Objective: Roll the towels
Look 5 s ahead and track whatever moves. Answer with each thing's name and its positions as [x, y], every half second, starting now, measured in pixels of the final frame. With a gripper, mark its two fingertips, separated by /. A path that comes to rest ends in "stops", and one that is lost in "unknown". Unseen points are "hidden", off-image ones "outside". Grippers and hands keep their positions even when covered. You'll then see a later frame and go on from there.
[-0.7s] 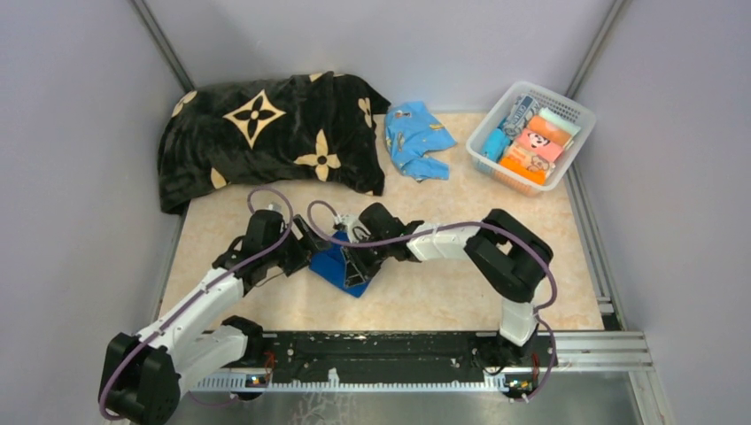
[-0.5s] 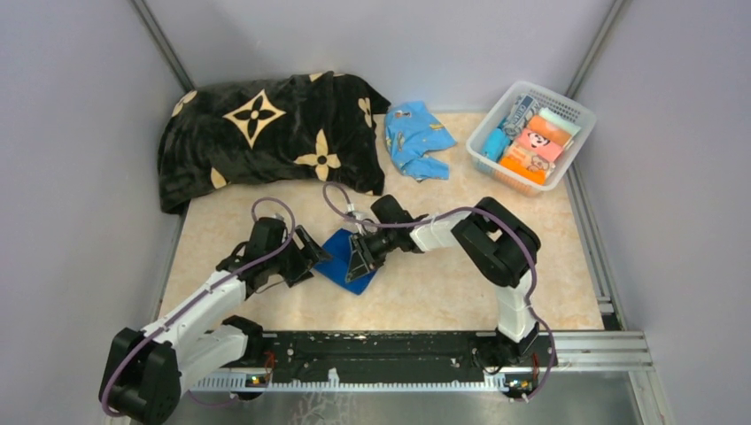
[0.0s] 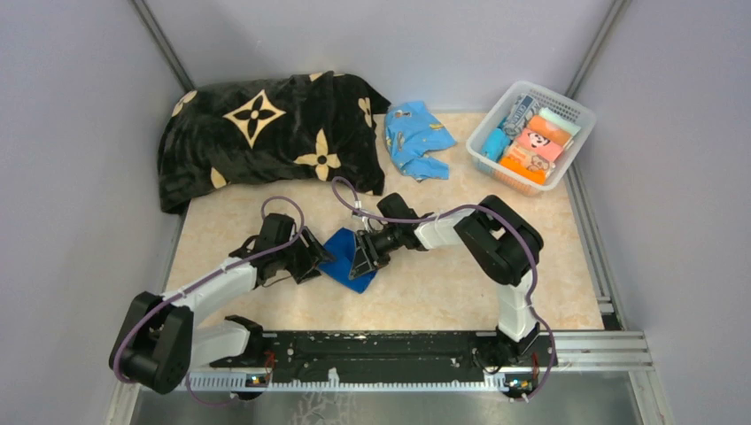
dark blue towel: [349, 261] [351, 256] [353, 253] [354, 256] [353, 260] [355, 260] [356, 259] [353, 255] [350, 251] [346, 249] [394, 240]
robot's left gripper: [320, 272]/[334, 258] [324, 268]/[337, 256] [326, 266]/[340, 255] [314, 265]/[334, 249] [316, 269]/[335, 254] [330, 261]/[344, 249] [335, 258]/[348, 246] [336, 257]/[350, 245] [336, 256]/[351, 244] [330, 252]/[349, 238] [272, 208]/[298, 193]
robot's right gripper: [350, 279]/[355, 277] [346, 281]/[360, 263] [348, 283]/[358, 264] [352, 274]/[356, 268] [350, 272]/[353, 272] [356, 269]/[362, 271] [362, 265]/[378, 254] [347, 275]/[361, 251] [356, 271]/[367, 251] [362, 263]/[369, 255] [396, 254]/[404, 248]

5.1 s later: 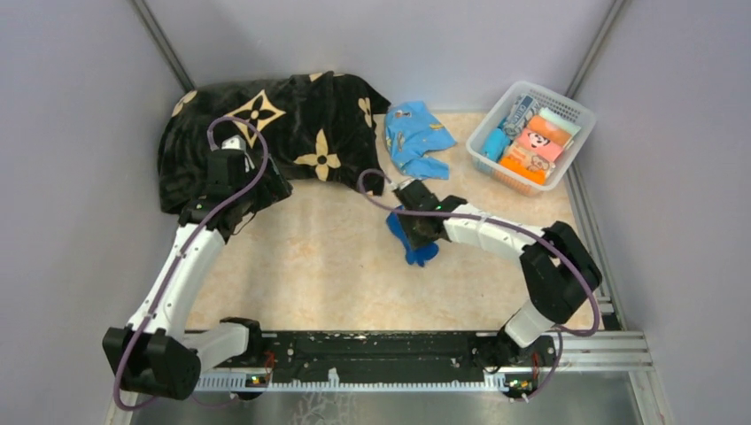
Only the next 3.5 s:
dark blue towel: [412, 237] [482, 180] [513, 147] [508, 145] [498, 149] stops
robot's right gripper: [413, 243]/[423, 238] [489, 168]/[501, 171] [522, 146]/[532, 148] [502, 151]/[512, 153] [488, 148]/[498, 150] [487, 150]/[497, 153] [485, 145]/[504, 152] [490, 140]/[516, 151]

